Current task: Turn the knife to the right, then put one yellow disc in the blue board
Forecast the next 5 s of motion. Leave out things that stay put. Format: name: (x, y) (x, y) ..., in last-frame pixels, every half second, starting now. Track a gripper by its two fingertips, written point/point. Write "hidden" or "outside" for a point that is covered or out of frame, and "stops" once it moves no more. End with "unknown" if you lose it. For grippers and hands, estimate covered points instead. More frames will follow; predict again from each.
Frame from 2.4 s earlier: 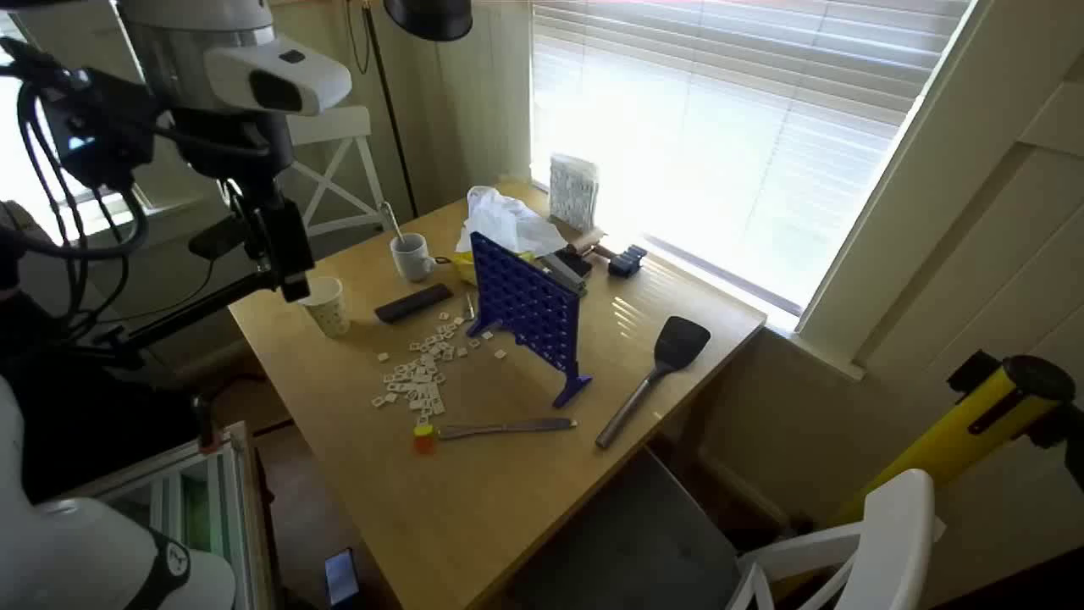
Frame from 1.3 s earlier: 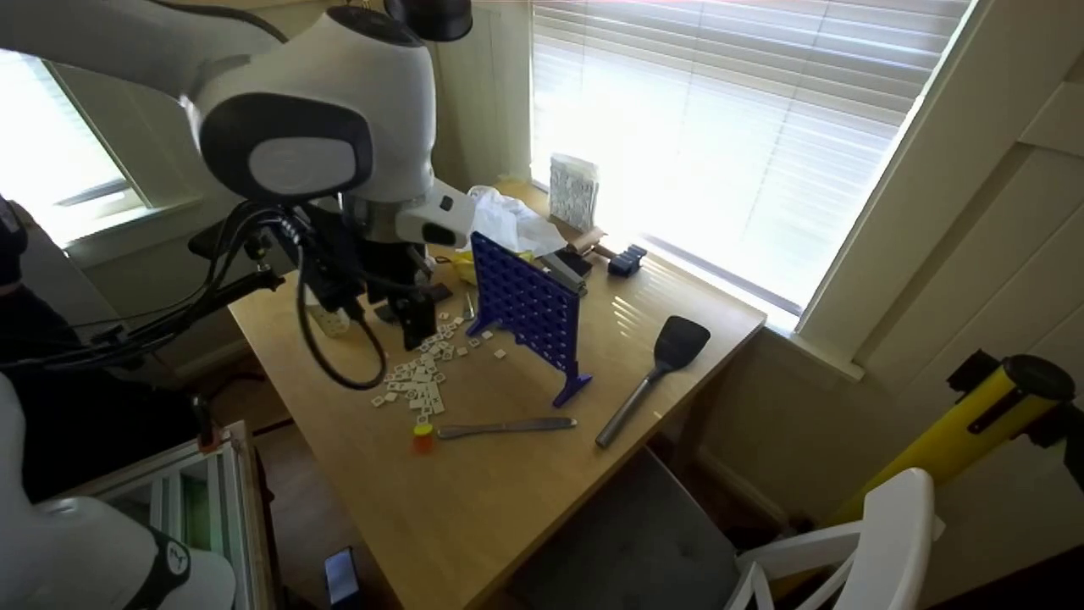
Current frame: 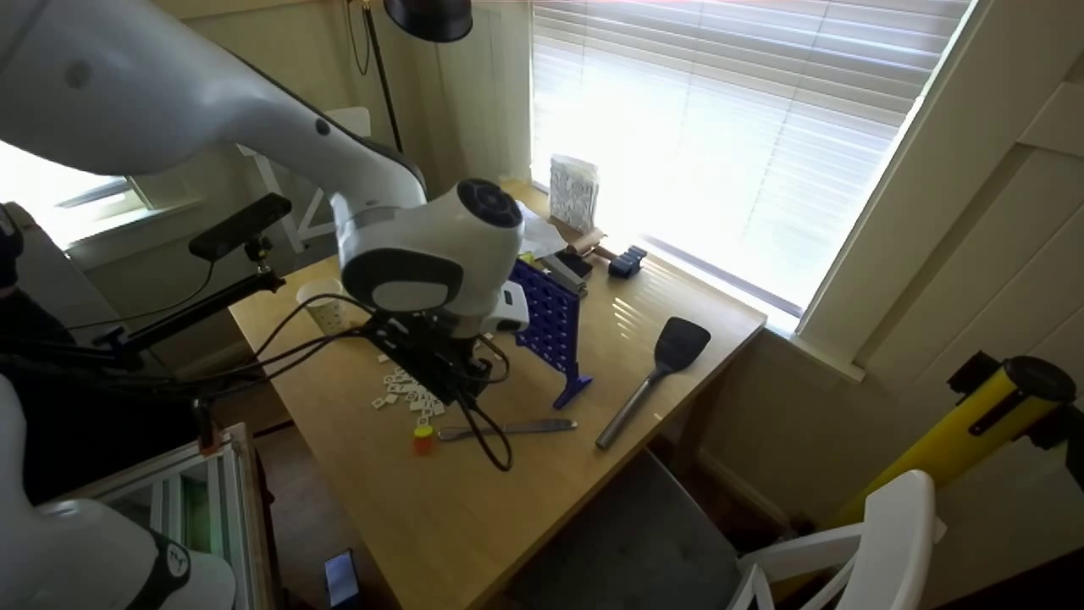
gripper: (458, 395)/(416, 361) (454, 423)/(416, 391) (442, 433)/(409, 397) (442, 437)/(410, 401) (440, 435)/(409, 401) (438, 427)/(406, 396) (452, 422)/(418, 391) (461, 416)/(425, 388) (448, 408)/(410, 381) (434, 415)/(396, 386) (434, 432)/(397, 402)

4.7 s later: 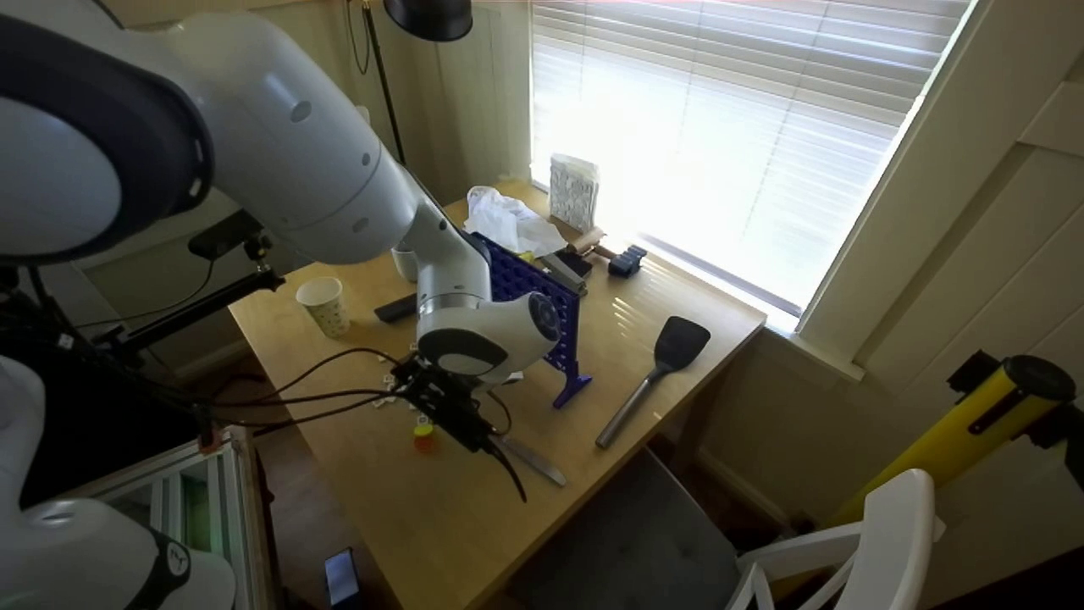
yellow disc: (423, 430) (423, 430) (423, 430) (423, 430) (421, 430) (416, 430) (410, 431) (404, 412) (397, 360) (390, 308) (414, 276)
gripper: (434, 422)/(396, 392) (433, 434)/(396, 405) (436, 432)/(399, 404) (436, 433)/(398, 405) (430, 432)/(402, 412) (427, 432)/(403, 414) (418, 433)/(409, 427) (411, 420)/(408, 418) (413, 357)/(408, 356) (395, 291)/(389, 291) (396, 288)/(390, 288)

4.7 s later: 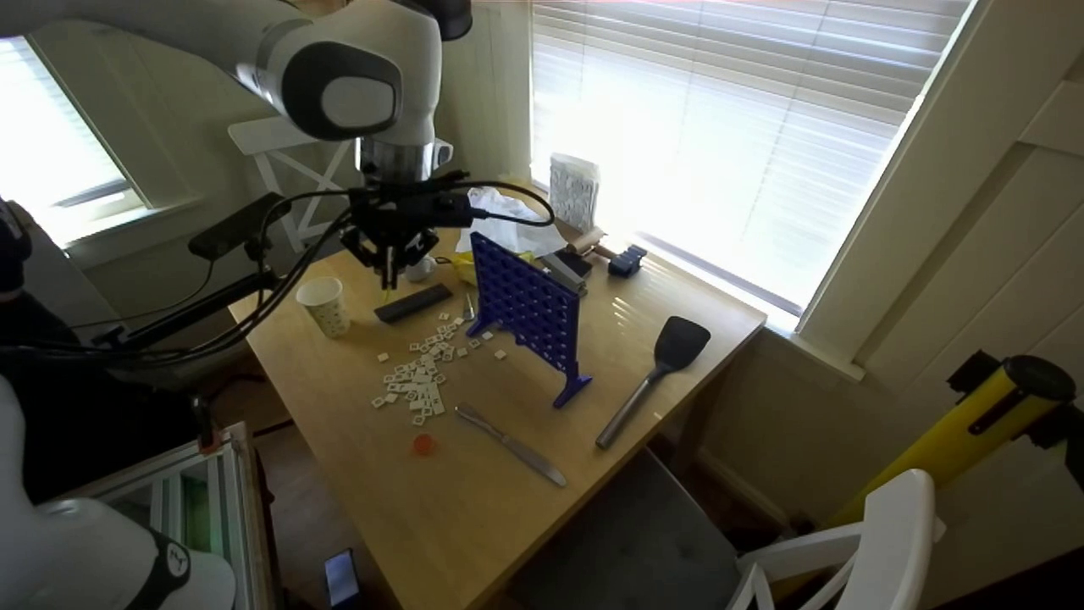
yellow disc: (388, 290) (438, 263) (479, 239) (497, 231) (507, 238) (515, 247) (516, 251) stops
gripper: (393, 287)/(388, 287) (426, 272)/(421, 273) (489, 226)/(485, 229) (497, 224)/(494, 226) (512, 232)/(509, 234) (518, 240)/(515, 242) (517, 244)/(514, 246) (522, 246)/(519, 248) (524, 247)/(520, 249) (524, 247)/(521, 250) (518, 254)/(515, 256)

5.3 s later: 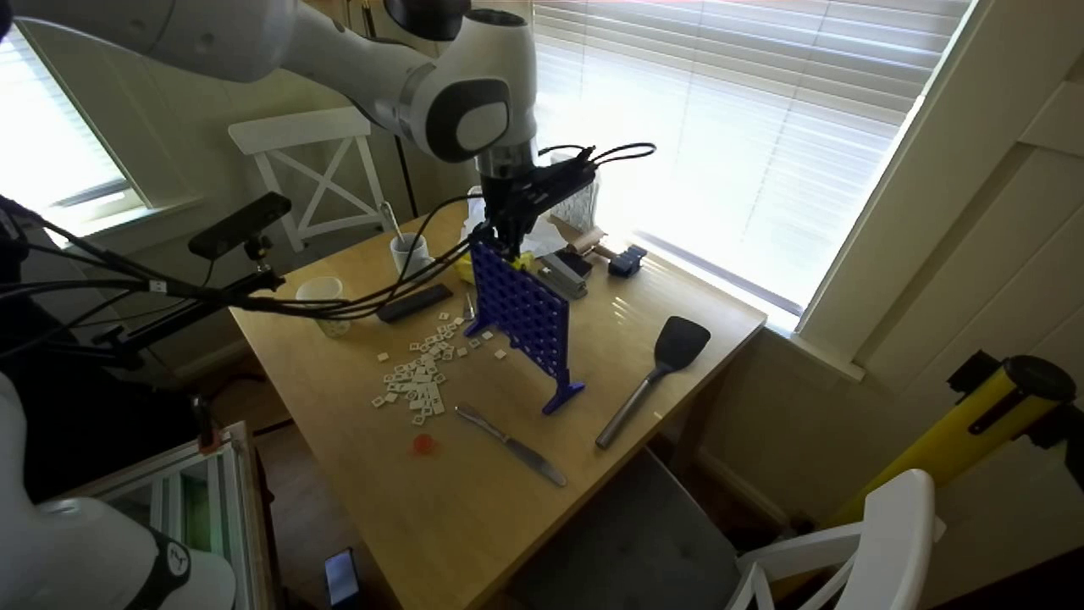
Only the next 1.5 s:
gripper: (515, 259)/(512, 261) (521, 254)/(506, 265) (529, 202)/(490, 225) (472, 178)/(409, 196)

